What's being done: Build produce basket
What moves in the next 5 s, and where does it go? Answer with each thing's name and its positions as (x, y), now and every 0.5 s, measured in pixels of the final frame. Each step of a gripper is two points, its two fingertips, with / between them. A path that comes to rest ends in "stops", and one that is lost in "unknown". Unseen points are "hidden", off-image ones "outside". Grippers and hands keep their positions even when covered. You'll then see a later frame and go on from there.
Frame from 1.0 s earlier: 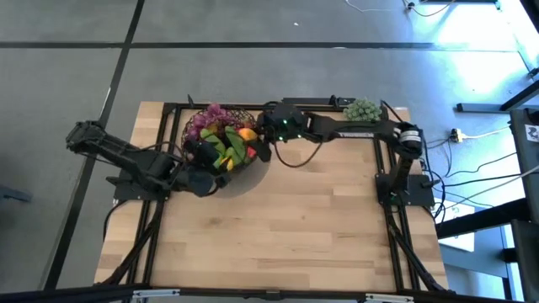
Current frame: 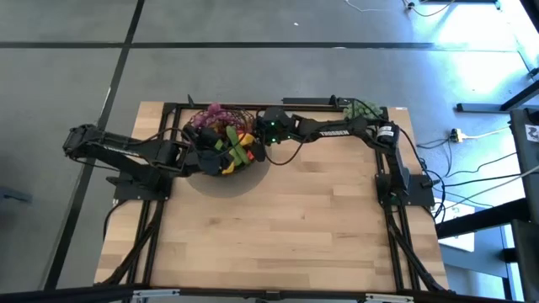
robot's left gripper: (217, 127)/(230, 138) (217, 128)/(231, 138) (221, 133)/(233, 145) (222, 133)/(232, 146) (222, 133)/(232, 146) (222, 133)/(232, 146) (222, 133)/(233, 146) (223, 133)/(234, 146) (223, 133)/(234, 146) (223, 133)/(234, 146) (212, 131)/(221, 146)
robot's right gripper: (244, 146)/(247, 136) (242, 145)/(245, 135) (241, 144)/(245, 135) (241, 145)/(245, 135) (241, 144)/(245, 134) (239, 144)/(244, 130) (244, 138)/(247, 121) (264, 136)/(268, 119) (274, 140)/(278, 120) (273, 142)/(278, 122) (295, 146)/(297, 125)

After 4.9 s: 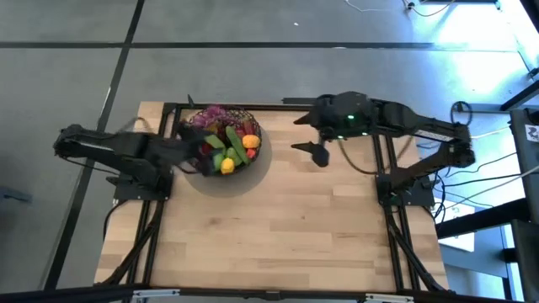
robot's left gripper: (217, 134)/(226, 148) (182, 124)/(186, 140) (171, 125)/(173, 141) (178, 133)/(180, 148) (196, 146)/(196, 161) (207, 161)/(207, 177) (211, 167)/(210, 183) stops
robot's right gripper: (290, 146)/(292, 124) (329, 148)/(330, 127) (356, 150)/(356, 131) (370, 154)/(369, 136) (356, 159)/(355, 142) (340, 175)/(338, 158) stops

